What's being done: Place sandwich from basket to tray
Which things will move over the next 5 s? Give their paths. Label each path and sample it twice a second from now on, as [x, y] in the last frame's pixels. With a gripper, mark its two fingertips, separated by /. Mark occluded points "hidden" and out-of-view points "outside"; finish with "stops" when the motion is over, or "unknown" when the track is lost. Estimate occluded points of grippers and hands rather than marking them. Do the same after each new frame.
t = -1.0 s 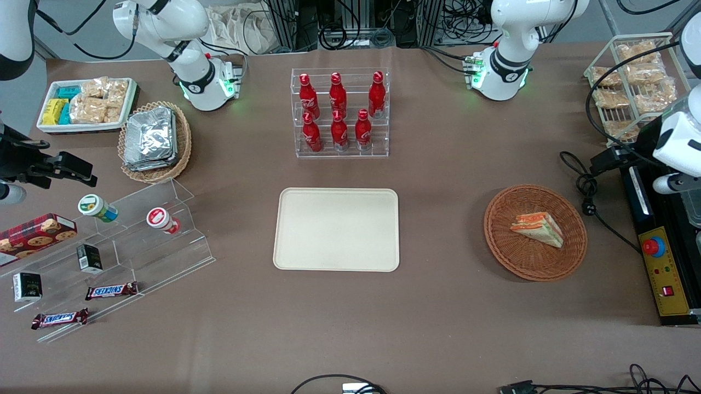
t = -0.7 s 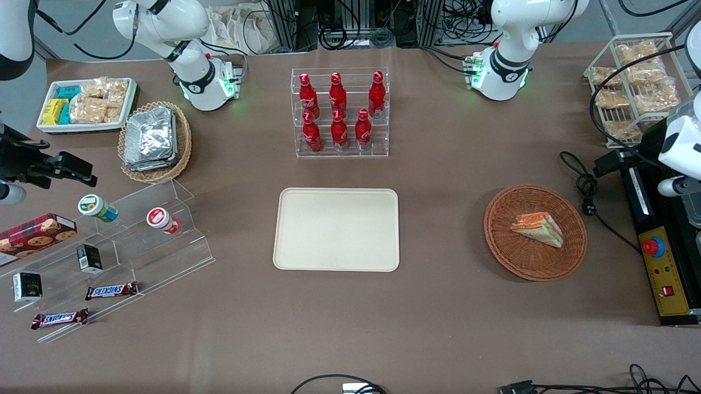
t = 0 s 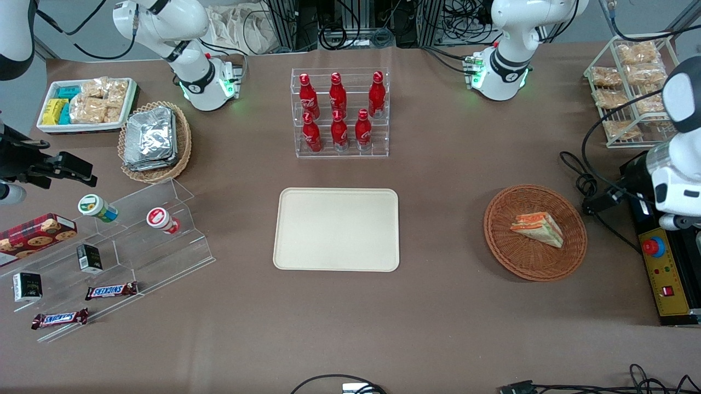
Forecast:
wrapped triangular sandwich: [539, 228] [539, 228] [539, 228] [539, 228] [539, 228] [539, 228] [539, 230] [529, 230] [512, 227] [451, 234] [386, 240]
gripper: [590, 204]/[619, 183] [571, 226]/[588, 199] [556, 236]/[565, 206] [552, 239]/[558, 209] [535, 238]/[543, 209] [534, 239]/[542, 210] [536, 235]/[540, 220] [550, 239]/[552, 231] [535, 224]/[540, 218] [439, 235]/[446, 233] [375, 224]/[382, 223]

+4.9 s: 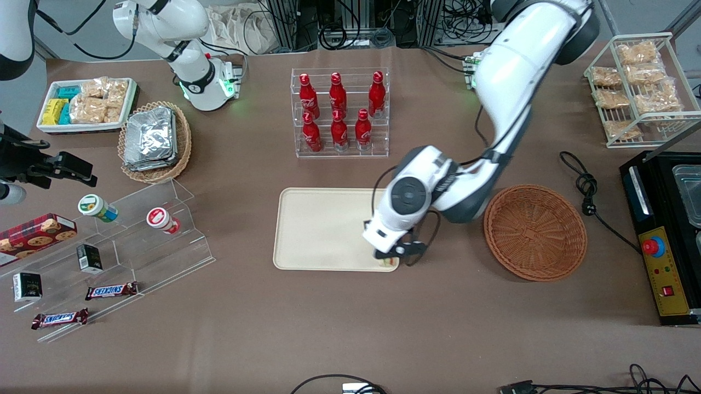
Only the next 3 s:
wrapped triangular sandwich: [389, 242] [378, 233] stops
gripper: [384, 230]/[390, 229] [370, 218]/[378, 217] [365, 224]/[394, 221] [398, 231]/[431, 223] [436, 194]/[470, 183] [536, 176]/[572, 165] [588, 167]/[627, 159]

